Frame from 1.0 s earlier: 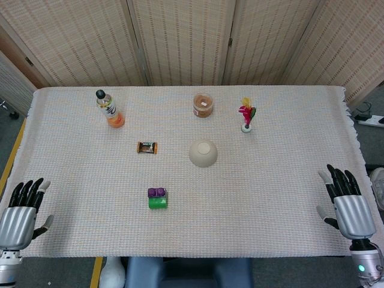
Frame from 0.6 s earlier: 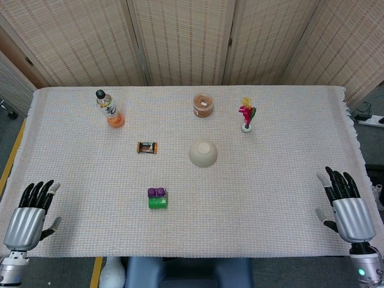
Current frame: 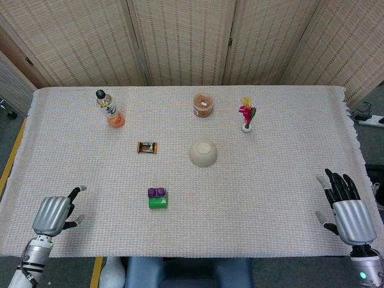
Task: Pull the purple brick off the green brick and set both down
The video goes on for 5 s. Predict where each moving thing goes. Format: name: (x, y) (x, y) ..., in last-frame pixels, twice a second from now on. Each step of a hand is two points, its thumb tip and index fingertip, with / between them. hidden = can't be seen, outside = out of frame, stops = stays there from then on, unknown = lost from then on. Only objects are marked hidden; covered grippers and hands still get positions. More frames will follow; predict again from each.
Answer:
purple brick: (157, 193) (157, 193) (157, 193) (157, 193) (157, 193) (157, 193) (156, 192) (154, 190) (154, 184) (153, 177) (156, 179)
green brick: (158, 200) (158, 200) (158, 200) (158, 200) (158, 200) (158, 200) (157, 199) (156, 197) (160, 190) (160, 182) (163, 184)
left robot hand: (83, 217)/(85, 188) (107, 207)/(109, 183) (131, 203)/(132, 182) (141, 206)/(144, 186) (151, 204)/(152, 186) (156, 200)/(157, 185) (154, 199)/(154, 185) (152, 197)/(151, 184) (153, 192)/(151, 178) (152, 185)/(149, 171) (155, 187)/(152, 172)
right robot hand: (317, 212)/(318, 176) (316, 208)/(317, 172) (318, 207)/(319, 171) (320, 207)/(321, 170) (323, 206)/(326, 170) (325, 206)/(329, 169) (324, 206)/(328, 169) (306, 202)/(307, 166) (257, 200)/(254, 165) (216, 204)/(208, 168) (200, 200)/(194, 164)

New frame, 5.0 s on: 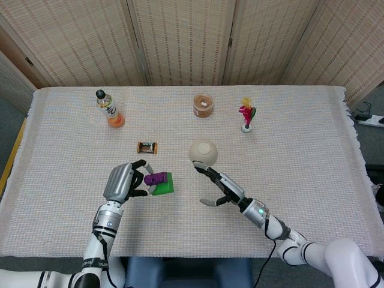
purple brick: (156, 179) (163, 180) (167, 182) (171, 182) (169, 176) (145, 171) (135, 183) (130, 184) (130, 189) (136, 192) (143, 194)
green brick: (163, 184) (169, 186) (173, 189) (174, 191) (178, 190) (188, 185) (218, 187) (240, 188) (245, 184) (241, 184) (224, 182)
left robot hand: (155, 187)/(152, 172) (161, 188)/(159, 174) (166, 190)/(163, 175) (170, 191)/(167, 176) (169, 185)/(166, 170) (143, 179)/(140, 165) (133, 191)/(130, 178) (129, 192)/(127, 180) (130, 196)/(127, 184) (131, 198)/(129, 182) (129, 194)/(123, 163)
right robot hand: (200, 200)/(194, 164) (189, 203)/(181, 166) (184, 202)/(179, 172) (181, 200)/(176, 174) (184, 200)/(182, 175) (195, 196)/(188, 173) (226, 196)/(216, 176) (248, 198)/(238, 177) (253, 195)/(243, 174) (252, 196)/(243, 172) (250, 196)/(241, 163)

